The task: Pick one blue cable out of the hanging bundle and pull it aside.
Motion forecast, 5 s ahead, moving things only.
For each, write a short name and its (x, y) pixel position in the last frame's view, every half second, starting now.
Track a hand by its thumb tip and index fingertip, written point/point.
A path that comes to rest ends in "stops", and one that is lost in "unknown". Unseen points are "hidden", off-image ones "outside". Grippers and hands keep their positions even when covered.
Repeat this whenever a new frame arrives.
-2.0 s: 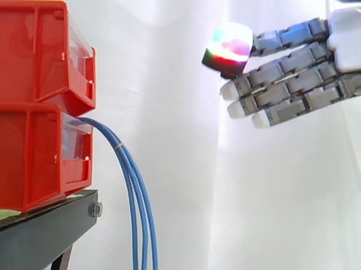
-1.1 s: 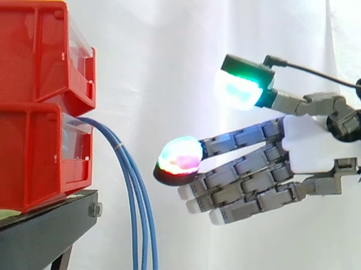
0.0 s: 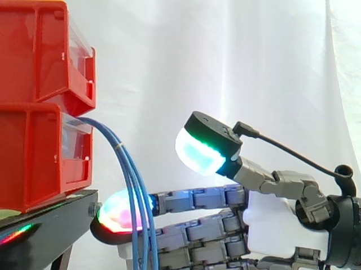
blue cable: (137, 180) (144, 178) (151, 177) (153, 175) (157, 174) (163, 171) (159, 172) (158, 171) (174, 162) (191, 149) (181, 155)
blue cable: (134, 181) (141, 179) (149, 178) (152, 176) (156, 174) (164, 172) (161, 171) (160, 171) (175, 163) (196, 150) (185, 155)
blue cable with yellow tie: (126, 182) (134, 181) (142, 179) (145, 178) (149, 176) (158, 173) (154, 173) (153, 173) (167, 165) (190, 150) (180, 156)
five-fingered robot hand: (196, 154)/(123, 212) (196, 159)/(127, 209) (196, 165)/(131, 206) (187, 153)/(130, 193) (179, 145)/(130, 182) (172, 152)/(137, 177) (169, 140)/(131, 171) (167, 148)/(130, 172) (180, 145)/(145, 159) (180, 106)/(158, 143) (179, 114)/(153, 150)

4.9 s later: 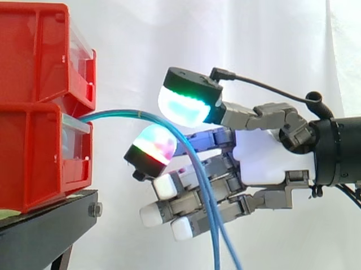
blue cable: (186, 152) (166, 165) (165, 163) (168, 159) (172, 156) (176, 154) (179, 152) (178, 153) stops
blue cable: (191, 151) (168, 165) (167, 162) (172, 158) (177, 156) (183, 154) (186, 153) (179, 154) (171, 157) (165, 156) (164, 156)
blue cable with yellow tie: (185, 152) (163, 167) (162, 165) (162, 162) (166, 158) (171, 156) (173, 155) (168, 156) (165, 160) (138, 172) (146, 170)
five-fingered robot hand: (180, 109)/(156, 144) (173, 128)/(143, 168) (170, 118)/(137, 158) (168, 117)/(138, 147) (171, 117)/(139, 141) (169, 107)/(141, 140) (167, 103)/(144, 140) (170, 111)/(145, 140) (175, 121)/(144, 138) (169, 114)/(145, 138) (172, 121)/(144, 134)

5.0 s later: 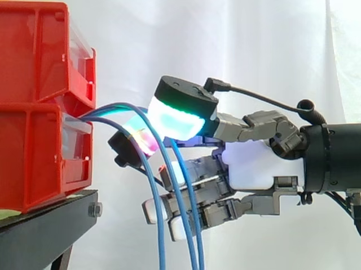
blue cable: (176, 155) (180, 155) (184, 155) (193, 154) (193, 148) (197, 156) (201, 163) (201, 162) (202, 161) (214, 164) (218, 165)
blue cable: (164, 156) (163, 159) (162, 163) (167, 162) (172, 153) (166, 160) (159, 168) (159, 168) (158, 168) (164, 165) (166, 163)
blue cable with yellow tie: (146, 170) (142, 172) (137, 174) (143, 174) (136, 175) (135, 177) (133, 178) (132, 179) (132, 179) (121, 181) (116, 182)
five-fingered robot hand: (172, 121)/(144, 134) (171, 119)/(145, 139) (170, 116)/(146, 144) (174, 121)/(152, 146) (185, 111)/(161, 137) (206, 135)/(180, 160) (228, 159)/(200, 183) (229, 157)/(200, 182) (230, 155)/(200, 181) (257, 170)/(221, 191) (269, 179)/(230, 195)

